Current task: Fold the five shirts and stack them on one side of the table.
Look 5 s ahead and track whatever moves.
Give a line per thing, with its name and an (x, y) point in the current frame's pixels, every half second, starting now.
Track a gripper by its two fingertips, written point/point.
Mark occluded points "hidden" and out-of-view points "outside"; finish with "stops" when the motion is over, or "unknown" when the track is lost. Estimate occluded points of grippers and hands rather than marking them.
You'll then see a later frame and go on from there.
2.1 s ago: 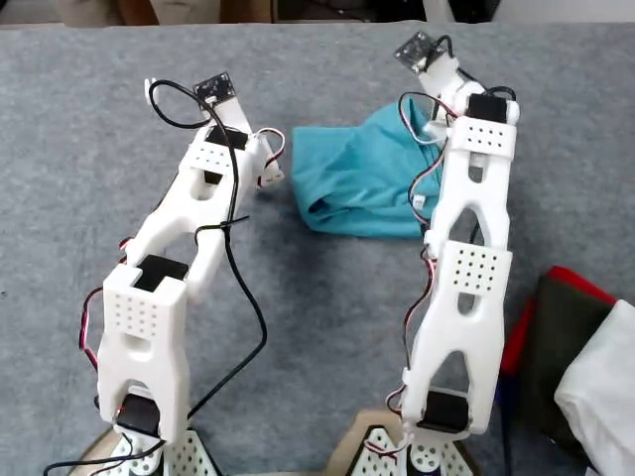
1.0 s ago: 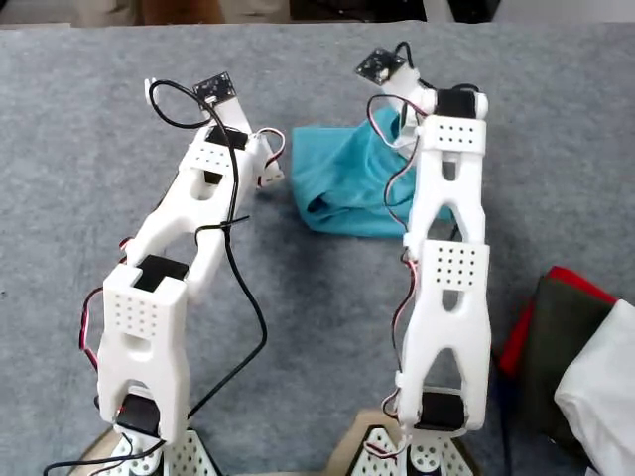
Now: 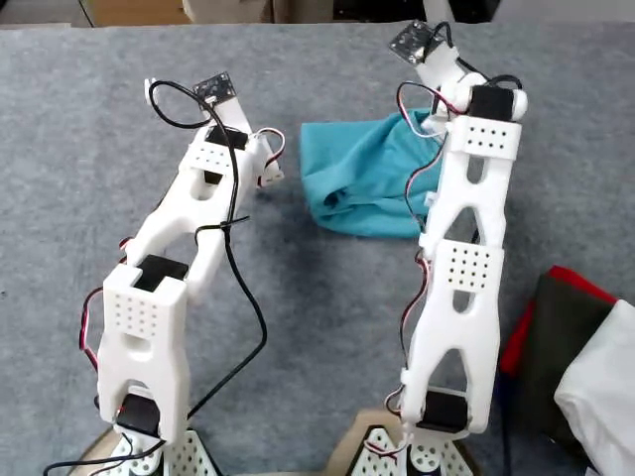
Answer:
left gripper: (249, 181)/(239, 184) (249, 181)/(239, 184) (249, 181)/(239, 184) (249, 181)/(239, 184) (250, 181)/(240, 184) (294, 182)/(284, 185) (338, 189)/(328, 191) (335, 199)/(326, 201) (328, 178)/(315, 182) (330, 150)/(306, 158) (330, 139)/(302, 151)
right gripper: (447, 136)/(439, 142) (440, 169)/(432, 174) (443, 202)/(434, 206) (451, 179)/(442, 184) (440, 211)/(431, 215) (445, 179)/(437, 184) (454, 145)/(446, 150) (463, 152)/(452, 158) (473, 151)/(458, 158) (465, 193)/(446, 197) (463, 206)/(440, 210)

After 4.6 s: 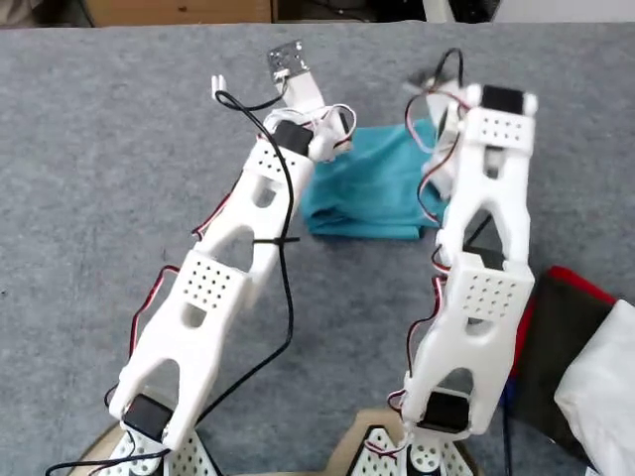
teal shirt: (374, 180) (374, 180) (373, 180) (370, 181) (367, 183) (391, 182) (437, 209) (506, 281) (574, 353) (597, 377) (594, 379)
left gripper: (330, 145)/(305, 153) (330, 138)/(301, 150) (330, 130)/(297, 147) (310, 148)/(292, 156) (298, 155)/(289, 159) (320, 153)/(313, 157) (373, 173)/(361, 178) (459, 228)/(435, 234) (546, 282)/(508, 289) (513, 236)/(472, 245) (362, 145)/(321, 152)
right gripper: (463, 201)/(443, 205) (463, 208)/(439, 211) (463, 214)/(434, 217) (453, 218)/(423, 223) (435, 218)/(421, 222) (461, 208)/(451, 210) (499, 239)/(490, 240) (540, 337)/(533, 336) (581, 434)/(575, 432) outside (593, 367)/(578, 357)

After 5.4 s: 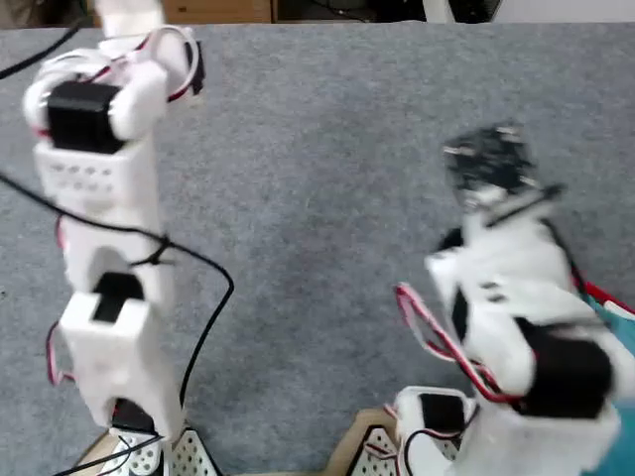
left gripper: (198, 91)/(155, 103) (187, 228)/(148, 235) (173, 269)/(141, 274) (146, 284)/(126, 289) (141, 329)/(127, 333) (142, 349)/(130, 354) stops
right gripper: (462, 246)/(444, 254) (423, 261)/(406, 268) (407, 277)/(392, 284) (402, 298)/(389, 304) (398, 318)/(386, 324) (396, 326)/(385, 331) stops

